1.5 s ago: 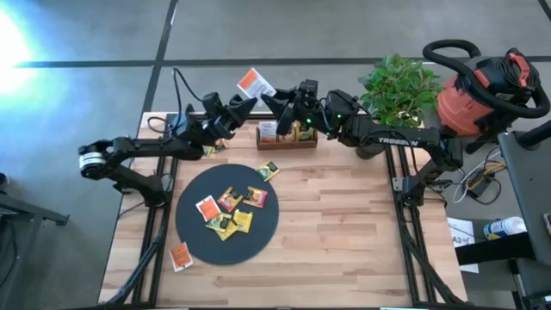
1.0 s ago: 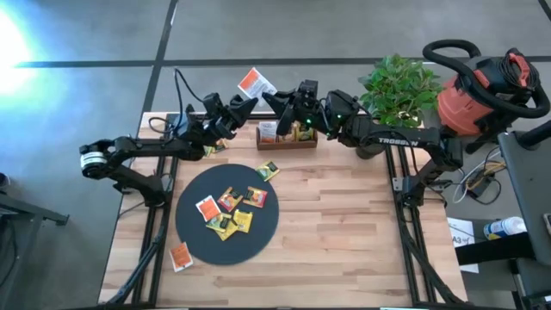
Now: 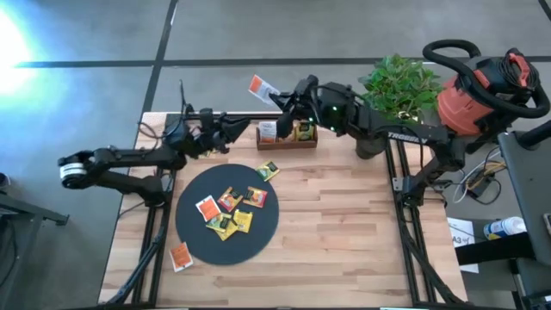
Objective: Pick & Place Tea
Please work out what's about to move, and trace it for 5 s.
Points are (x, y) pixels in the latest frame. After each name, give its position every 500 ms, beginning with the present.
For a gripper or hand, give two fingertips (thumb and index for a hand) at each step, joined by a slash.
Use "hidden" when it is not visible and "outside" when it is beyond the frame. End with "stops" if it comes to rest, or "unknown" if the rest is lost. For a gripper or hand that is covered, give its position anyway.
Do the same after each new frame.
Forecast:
orange and white tea bag: (265, 91) (265, 106) (266, 121) (266, 133) stops
robot's left gripper: (251, 117)/(251, 119) (231, 127)/(231, 129) (234, 138)/(234, 139) (234, 138)/(235, 139) (233, 135)/(233, 136) (240, 139)/(242, 139) (258, 125)/(260, 126) (262, 130)/(265, 131) (262, 132)/(264, 133) (251, 133)/(254, 134) (239, 132)/(242, 133)
robot's right gripper: (270, 96)/(270, 96) (266, 101)/(266, 101) (274, 120)/(274, 120) (274, 132)/(274, 132) (274, 133)/(274, 133) (275, 134)/(275, 134) (274, 131)/(274, 131) (270, 130)/(270, 130) (264, 126)/(264, 126) (266, 123)/(266, 123) (264, 130)/(264, 130)

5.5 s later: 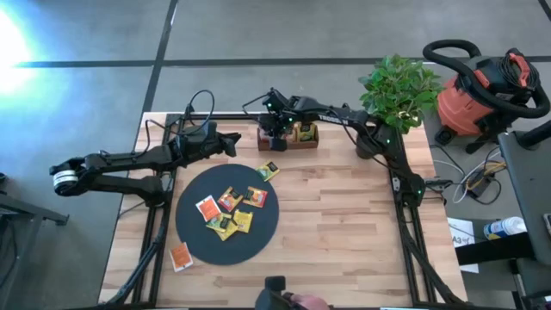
robot's left gripper: (238, 134)/(241, 135) (238, 134)/(241, 135) (236, 137)/(239, 137) (230, 157)/(233, 157) (231, 156)/(234, 157) (231, 156)/(233, 157) (231, 156)/(233, 157) (231, 156)/(233, 157) (231, 155)/(234, 156) (234, 156)/(236, 156) (227, 189)/(228, 190)
robot's right gripper: (265, 135)/(265, 135) (265, 129)/(265, 125) (260, 124)/(261, 117) (258, 151)/(258, 145) (255, 150)/(255, 145) (259, 151)/(259, 147) (260, 149)/(260, 145) (259, 151)/(259, 148) (258, 162)/(258, 159) (260, 167)/(260, 164) (260, 167)/(260, 164)

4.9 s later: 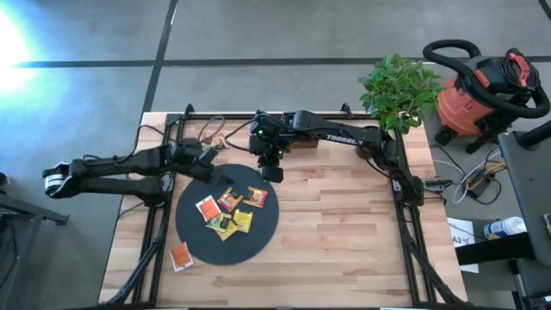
orange and white tea bag: (181, 257) hidden hidden hidden (182, 256) (188, 255) (212, 253) (212, 253) (212, 253) (211, 254) (216, 264)
round dark placemat: (227, 214) (227, 214) (227, 214) (227, 214) (227, 214) (229, 213) (237, 207) stops
red and orange tea bag: (255, 197) (255, 197) (255, 197) (255, 197) (255, 197) (256, 195) (261, 184) stops
yellow tea bag: (243, 220) (243, 220) (243, 220) (243, 220) (243, 220) (245, 219) (254, 209) stops
green and yellow tea bag: (219, 222) (219, 222) (219, 222) (219, 222) (219, 222) (221, 221) (232, 215) stops
yellow tea bag: (226, 228) (226, 228) (226, 228) (226, 228) (226, 228) (228, 227) (240, 220) stops
robot's left gripper: (232, 181)/(234, 182) (211, 218)/(212, 222) (196, 253)/(198, 257) (185, 258)/(188, 262) (176, 267)/(180, 269) (181, 254)/(185, 256) (215, 247)/(218, 249) (203, 251)/(205, 255) (203, 249)/(206, 252) (208, 252)/(211, 255) (204, 260)/(206, 264)
robot's right gripper: (260, 167)/(260, 164) (259, 167)/(259, 163) (258, 175)/(258, 172) (268, 195)/(268, 192) (273, 200)/(273, 196) (271, 199)/(270, 196) (266, 194)/(265, 191) (266, 197)/(266, 194) (259, 229)/(259, 226) (240, 244)/(242, 241) (245, 259)/(249, 256)

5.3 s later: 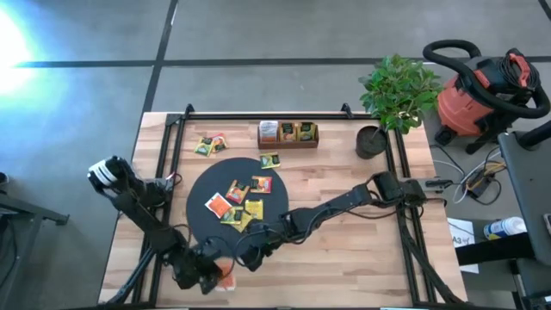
orange and white tea bag: (224, 276) (248, 273) (261, 263) (262, 263) (259, 261) (257, 259) (254, 226) (252, 197) (249, 188) stops
orange and white tea bag: (219, 205) (223, 201) (228, 195) stops
round dark placemat: (237, 207) (241, 201) (246, 193) stops
red and orange tea bag: (237, 192) (240, 186) (244, 179) stops
red and orange tea bag: (261, 184) (263, 178) (266, 169) stops
yellow tea bag: (254, 209) (258, 202) (264, 192) stops
green and yellow tea bag: (232, 215) (237, 209) (244, 201) stops
yellow tea bag: (240, 220) (246, 214) (253, 205) stops
robot's left gripper: (221, 273)/(222, 277) (247, 263)/(249, 267) (257, 260)/(259, 263) (259, 261)/(261, 264) (260, 261)/(262, 265) (261, 261)/(263, 265) (251, 241)/(252, 247) (243, 225)/(244, 232) (239, 201)/(244, 213) (239, 190)/(246, 201) (243, 189)/(247, 194)
robot's right gripper: (245, 261)/(248, 258) (272, 282)/(276, 279) (273, 276)/(281, 271) (267, 272)/(275, 270) (265, 267)/(268, 266) (266, 266)/(266, 266) (259, 239)/(259, 239) (260, 199)/(260, 199) (257, 197)/(257, 197) stops

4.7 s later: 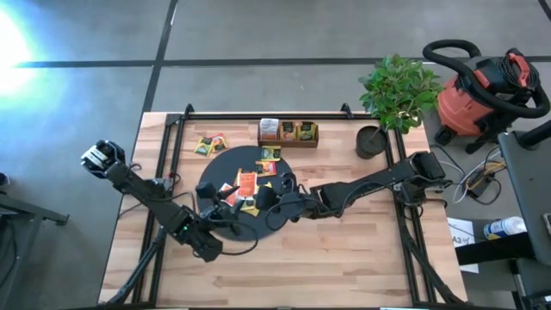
orange and white tea bag: (247, 185) (251, 186) (256, 183) hidden (267, 128) stops
hand on the left: outside outside outside outside outside (233, 306)/(238, 298) (230, 304)/(235, 292) (232, 299)/(229, 290) outside outside outside
robot's left gripper: (240, 187)/(246, 196) (245, 189)/(245, 190) (248, 186)/(248, 186) (257, 141)/(257, 141) (265, 125)/(265, 125) (264, 128)/(264, 128) (264, 126)/(264, 126) (259, 113)/(260, 117) (255, 102)/(257, 106) (245, 146)/(246, 150) (222, 157)/(224, 160)
robot's right gripper: (254, 195)/(254, 195) (254, 194)/(254, 194) (268, 199)/(268, 199) (309, 184)/(310, 183) (313, 169)/(314, 168) (317, 156)/(318, 156) (318, 154)/(319, 153) (318, 154)/(319, 153) (317, 153)/(318, 152) (317, 161)/(317, 160) (309, 159)/(309, 159)

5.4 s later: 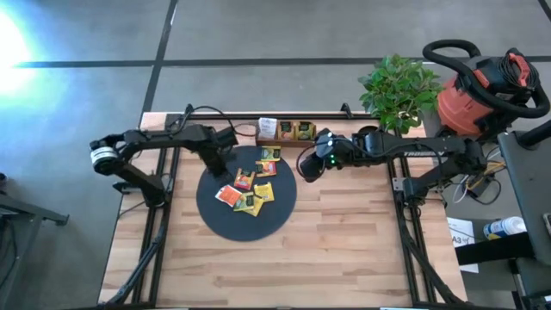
robot's left gripper: (223, 178)/(225, 181) (226, 189)/(228, 192) (238, 192)/(241, 194) (249, 197)/(251, 199) (249, 200)/(251, 202) (247, 205)/(250, 207) stops
robot's right gripper: (307, 159)/(308, 158) (306, 158)/(306, 158) (304, 174)/(304, 173) (305, 185)/(306, 184) (306, 211)/(306, 210) (307, 222)/(308, 222) (306, 225)/(306, 224) (307, 230)/(308, 229) (306, 230)/(307, 229) (317, 249)/(317, 248) (317, 247)/(317, 246)

